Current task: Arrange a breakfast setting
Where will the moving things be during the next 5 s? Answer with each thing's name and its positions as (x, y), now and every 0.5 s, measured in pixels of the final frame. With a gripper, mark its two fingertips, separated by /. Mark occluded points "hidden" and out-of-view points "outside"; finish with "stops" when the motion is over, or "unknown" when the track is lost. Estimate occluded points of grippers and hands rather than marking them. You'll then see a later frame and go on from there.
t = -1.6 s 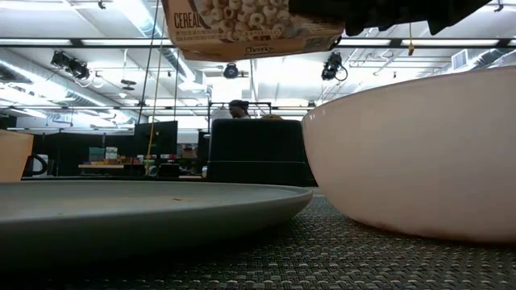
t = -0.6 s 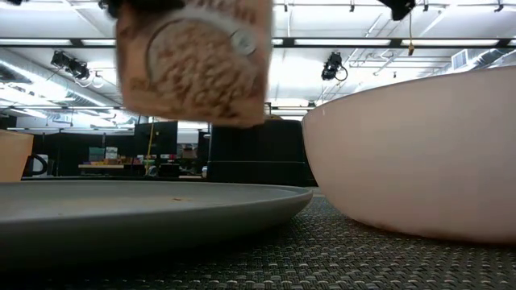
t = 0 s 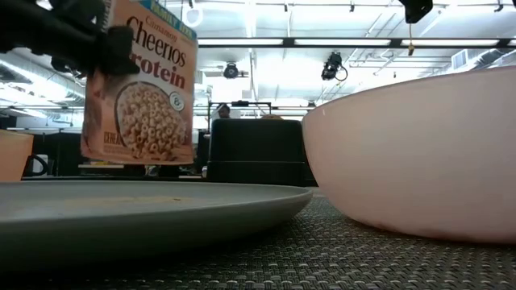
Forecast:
Cheerios Protein cereal box: (140, 81) (118, 102) (101, 117) stops
robot's left gripper: (137, 68)/(137, 68) (128, 90)/(128, 90) (105, 105)/(105, 105) (97, 111)/(98, 111) (96, 113)/(113, 118) (101, 81)/(123, 85) (96, 26)/(117, 29) outside outside outside outside

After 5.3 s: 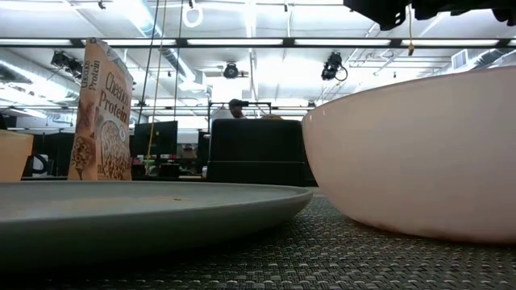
bagel half: (272, 132) (272, 132) (272, 132) (272, 132) (272, 132) (272, 132) (272, 132) (272, 132) (271, 118) (269, 83) (253, 80)
robot's left gripper: outside outside (12, 21)/outside (147, 30)/(140, 21) (166, 34)/(158, 27) (151, 33)/(141, 25) (150, 41)/(141, 31) (150, 40)/(140, 31) (150, 40)/(140, 31) (150, 40)/(140, 31) (151, 29)/(141, 17)
robot's right gripper: outside/(344, 4) outside/(344, 0) (323, 25)/(318, 32) (278, 67)/(281, 70) (274, 100)/(277, 99) (270, 111)/(272, 110) (268, 113)/(270, 114) (271, 116)/(271, 116) (269, 113)/(269, 113) (273, 70)/(274, 70) (265, 38)/(263, 42)

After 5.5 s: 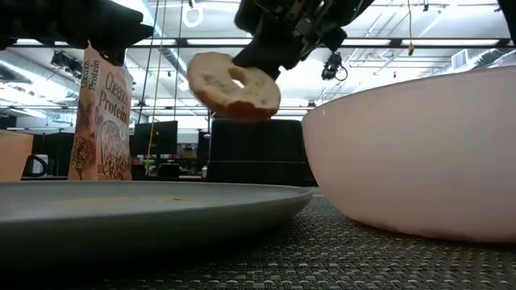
bagel half: (234, 86) (212, 149) (214, 168) (216, 190) (216, 195) stops
robot's left gripper: (151, 29)/(141, 18) (135, 30)/(122, 18) (126, 18)/(111, 3) (62, 30)/(44, 5) outside outside outside outside outside outside outside
robot's right gripper: (238, 63)/(235, 69) (212, 108)/(210, 115) (219, 133)/(215, 145) (221, 66)/(215, 82) (248, 51)/(244, 59) (272, 50)/(268, 56) (285, 47)/(281, 53) (287, 45)/(282, 51) (285, 42)/(280, 49) stops

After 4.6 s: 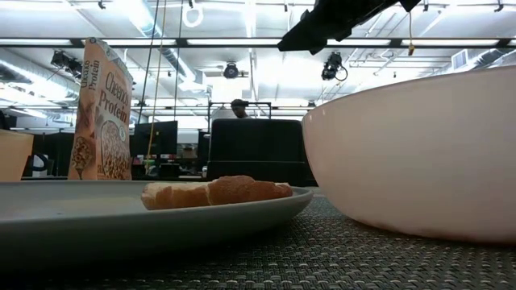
red and yellow apple: hidden hidden hidden (65, 144) (64, 146) (66, 146) (70, 146) (80, 147) (66, 147) stops
robot's left gripper: outside outside outside (58, 76)/(57, 75) (66, 80)/(64, 77) (72, 82)/(70, 80) (75, 83)/(73, 80) (84, 87)/(83, 85) (92, 86)/(80, 72) (205, 71)/(199, 67) (194, 71)/(187, 68)
robot's right gripper: (285, 42)/(280, 49) (284, 40)/(279, 46) (291, 41)/(285, 47) (297, 33)/(291, 41) (298, 33)/(291, 41) (298, 34)/(291, 41) (298, 34)/(291, 41) (299, 36)/(292, 43) (300, 36)/(293, 43) (334, 27)/(330, 32) (325, 71)/(326, 70)

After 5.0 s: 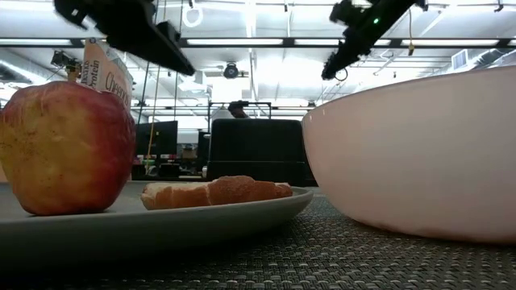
dark spoon: hidden hidden hidden hidden hidden hidden hidden hidden (345, 95) (345, 60) (400, 38)
robot's left gripper: (192, 71)/(185, 68) (174, 95)/(166, 93) (174, 95)/(166, 92) (173, 98)/(165, 95) (173, 97)/(165, 95) (172, 98)/(164, 96) (170, 101)/(162, 99) (167, 105)/(159, 102) stops
robot's right gripper: (325, 73)/(326, 73) (322, 95)/(322, 92) (325, 109)/(322, 106) (329, 116)/(326, 114) (331, 120)/(330, 119) (329, 118)/(329, 118) (331, 118)/(331, 118) (335, 109)/(334, 108) (343, 79)/(342, 79) (351, 34)/(351, 33) (372, 14)/(371, 15)

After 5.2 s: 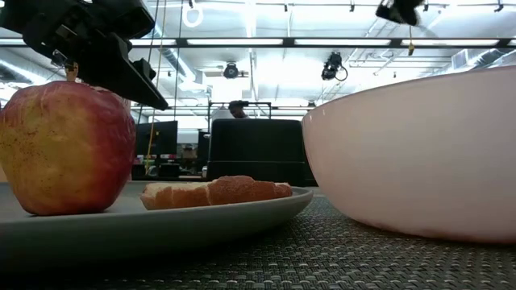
robot's left gripper: (165, 105)/(158, 100) (165, 105)/(157, 101) (160, 112)/(152, 108) (159, 113)/(151, 109) (164, 81)/(154, 78) (141, 73)/(132, 67) (136, 73)/(127, 68) (140, 77)/(134, 74) (137, 63)/(129, 59) stops
robot's right gripper: (404, 13)/(403, 15) (482, 71)/(480, 73) (491, 114)/(490, 117) (481, 149)/(478, 155) (442, 113)/(432, 127) (389, 44)/(381, 57) (409, 24)/(401, 34) (405, 46)/(400, 54) (404, 56)/(399, 65) stops

